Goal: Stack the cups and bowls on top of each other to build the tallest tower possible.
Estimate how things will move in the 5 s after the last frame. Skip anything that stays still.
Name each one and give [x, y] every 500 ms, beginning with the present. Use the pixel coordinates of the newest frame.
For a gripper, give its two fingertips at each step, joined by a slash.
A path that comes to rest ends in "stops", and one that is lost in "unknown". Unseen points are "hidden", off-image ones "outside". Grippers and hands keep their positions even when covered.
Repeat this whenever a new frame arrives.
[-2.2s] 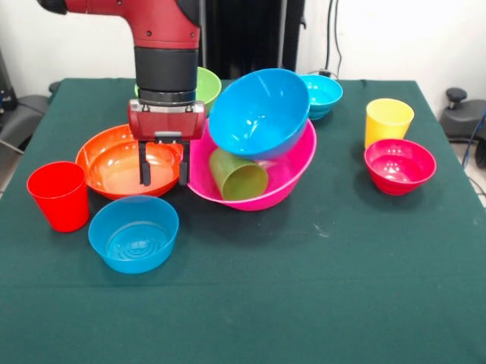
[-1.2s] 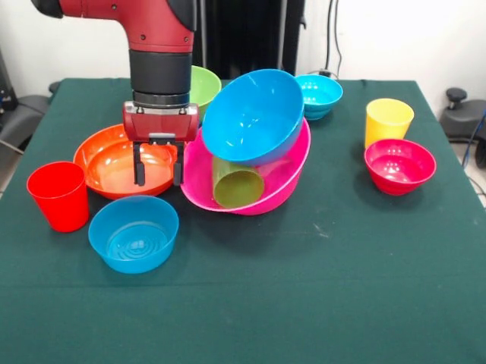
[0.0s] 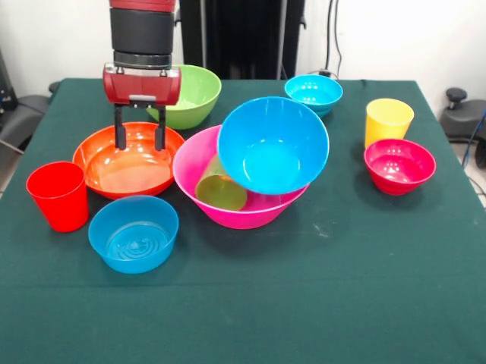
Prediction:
orange bowl: [129, 162] [129, 162] [140, 151] [142, 149] [133, 150] [125, 159] stops
large blue bowl: [273, 146] [278, 146] [291, 145] stops
large pink bowl: [243, 175] [248, 176] [260, 177] stops
green cup: [222, 186] [227, 186] [239, 186] stops
gripper: [160, 149]/[131, 149] [175, 169]/[147, 169] [186, 190]/[159, 191] [186, 195]/[159, 196] [181, 186]/[154, 186] [168, 162]/[141, 159] [142, 151]/[115, 145] [127, 163]/[102, 157] [147, 175]/[123, 171] [153, 177]/[128, 173] [145, 173]/[119, 169]

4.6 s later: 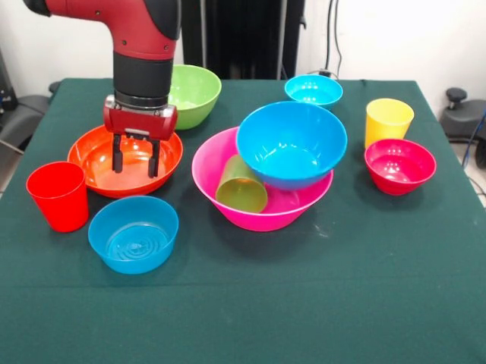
orange bowl: [125, 159] [125, 159] [125, 159] [125, 159] [123, 158] [110, 165] [99, 171] [94, 157] [95, 123] [106, 78] [140, 49]
large blue bowl: [292, 144] [291, 144] [290, 144] [292, 145] [274, 123] [286, 118] [305, 124] [304, 124] [306, 123] [303, 124] [307, 123]
large pink bowl: [263, 177] [263, 177] [263, 177] [265, 177] [264, 165] [274, 160] [282, 162] stops
green cup: [241, 186] [241, 186] [241, 186] [243, 185] [250, 175] [261, 171] [266, 173] stops
red cup: [60, 196] [60, 196] [60, 196] [60, 196] [55, 198] [32, 232] [19, 254] [15, 248] stops
gripper: [152, 176]/[126, 172] [144, 172]/[117, 167] [166, 174]/[139, 170] [189, 177]/[163, 174] [185, 192]/[159, 190] [159, 191]/[153, 191] [156, 190]/[150, 190] [142, 176]/[142, 176] [143, 125]/[143, 125] [152, 91]/[152, 91] [185, 64]/[185, 64]

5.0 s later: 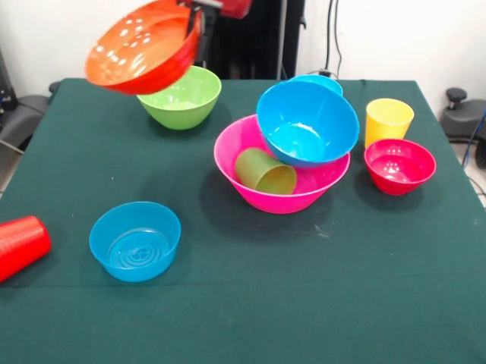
orange bowl: [144, 46] [193, 41] [228, 46] [234, 61] [223, 82] [220, 85] [230, 77] [244, 73] [247, 73] [249, 71] [256, 51]
large blue bowl: [308, 123] [304, 124] [298, 124] [296, 124] [298, 124] [298, 124] [299, 124] [298, 124] [296, 124] [298, 125] [300, 126]
gripper: [190, 62]/[190, 62] [250, 51]/[250, 51] [296, 50]/[296, 50] [291, 69]/[291, 69] [280, 95]/[280, 95] [268, 98]/[268, 98] [278, 87]/[278, 87] [293, 85]/[293, 85] [293, 87]/[293, 87] [292, 87]/[292, 87] [302, 71]/[302, 71]

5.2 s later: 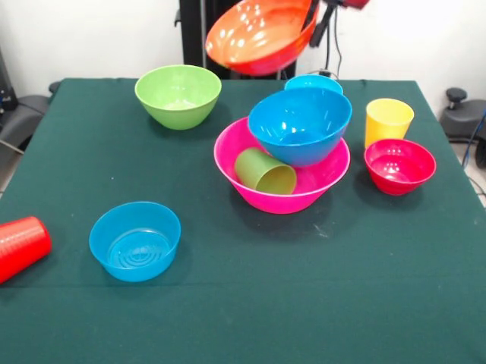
orange bowl: [262, 32] [267, 9] [263, 24] [266, 51] [267, 89] [266, 115] stops
gripper: [310, 44]/[310, 44] [321, 17]/[321, 17] [317, 31]/[317, 31] [320, 47]/[320, 47] [336, 53]/[306, 44] [336, 53]/[307, 44] [338, 53]/[308, 44] [330, 64]/[299, 56] [287, 80]/[256, 72] [222, 84]/[195, 77] [204, 92]/[177, 86]

